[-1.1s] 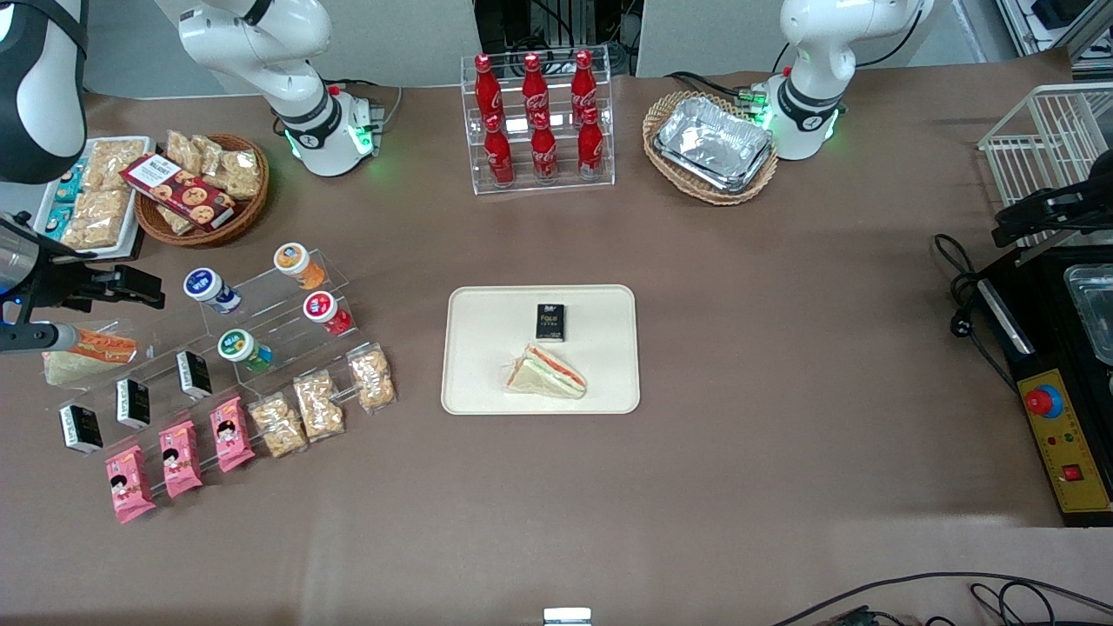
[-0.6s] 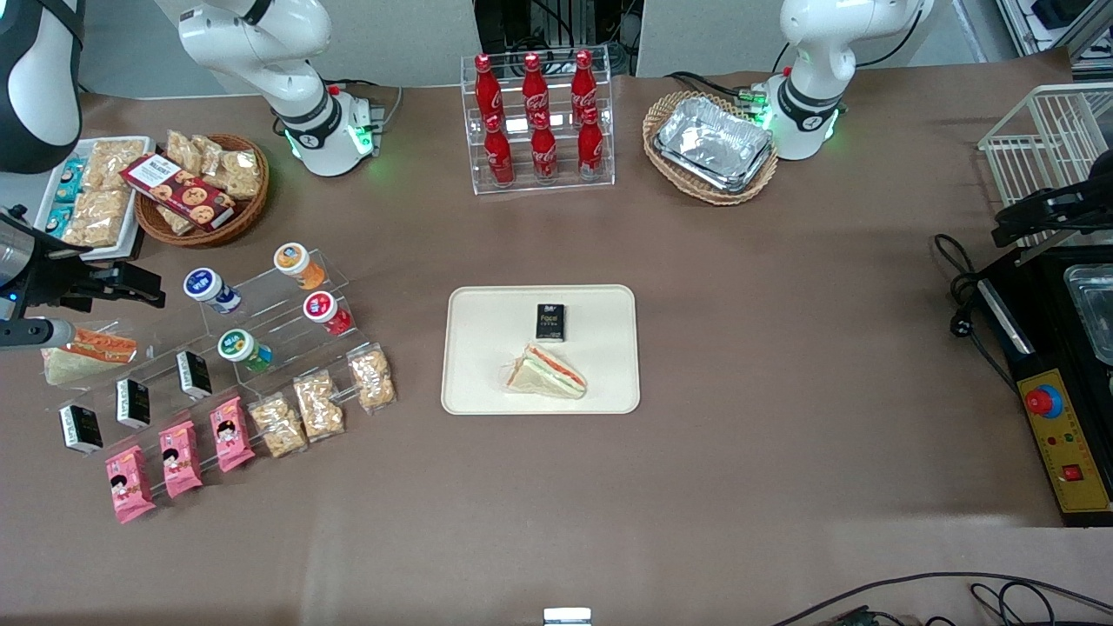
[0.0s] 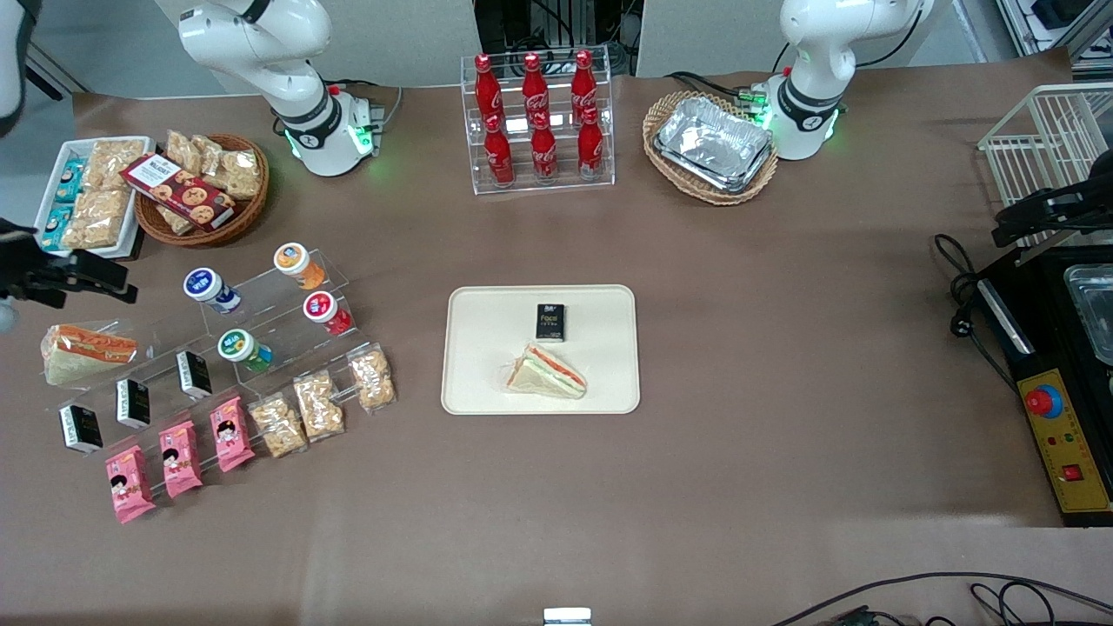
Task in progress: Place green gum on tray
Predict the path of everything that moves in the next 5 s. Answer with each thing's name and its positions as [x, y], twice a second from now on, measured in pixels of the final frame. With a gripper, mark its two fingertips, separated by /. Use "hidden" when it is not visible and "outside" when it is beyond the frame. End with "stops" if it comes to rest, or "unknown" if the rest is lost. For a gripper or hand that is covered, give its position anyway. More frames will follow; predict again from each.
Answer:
green gum bottle: [245, 348] [245, 348] [245, 348] [245, 348] [245, 348] [245, 348] [245, 348] [245, 348] [246, 340] [251, 309] [325, 277]
gripper: [71, 302]/[136, 297] [55, 292]/[120, 284] [58, 292]/[122, 282] [105, 326]/[163, 315] [162, 348]/[214, 339] [196, 345]/[245, 336] [213, 345]/[261, 336] [225, 350]/[256, 343] [219, 352]/[249, 345] [175, 310]/[211, 302] [303, 263]/[341, 262]

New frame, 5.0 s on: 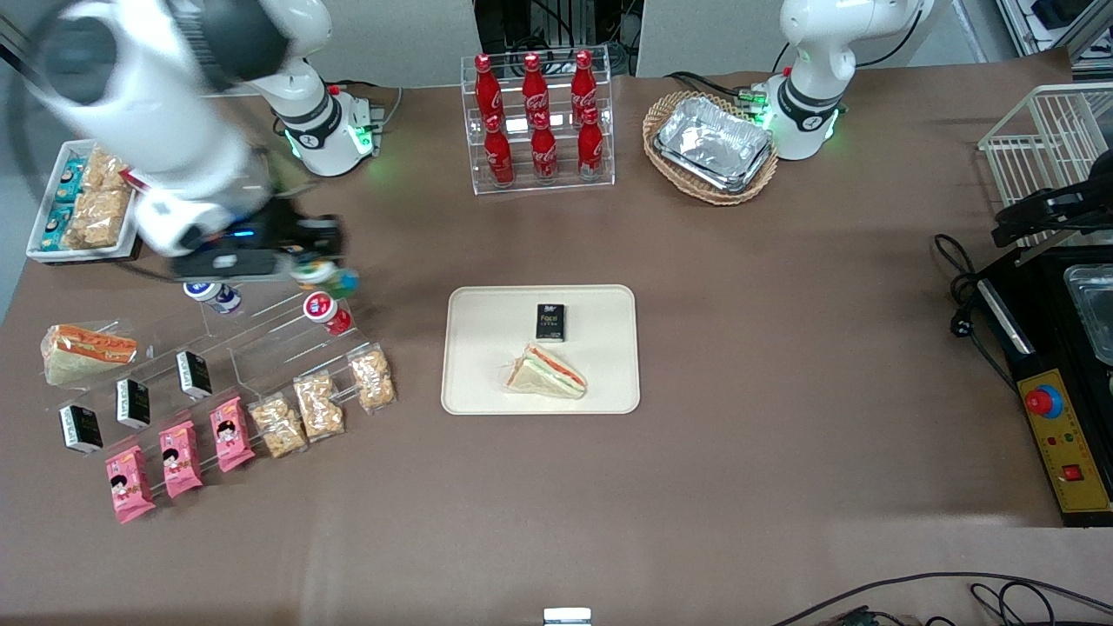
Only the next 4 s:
green gum bottle: [325, 277] [480, 296] hidden hidden hidden hidden [499, 323] stops
gripper: [303, 263]/[341, 262] [469, 286]/[502, 289] [483, 314]/[513, 317] [485, 316]/[513, 319] [488, 319]/[518, 323] [470, 325]/[515, 333] [392, 308]/[446, 319] [249, 313]/[302, 332] [209, 295]/[260, 318]

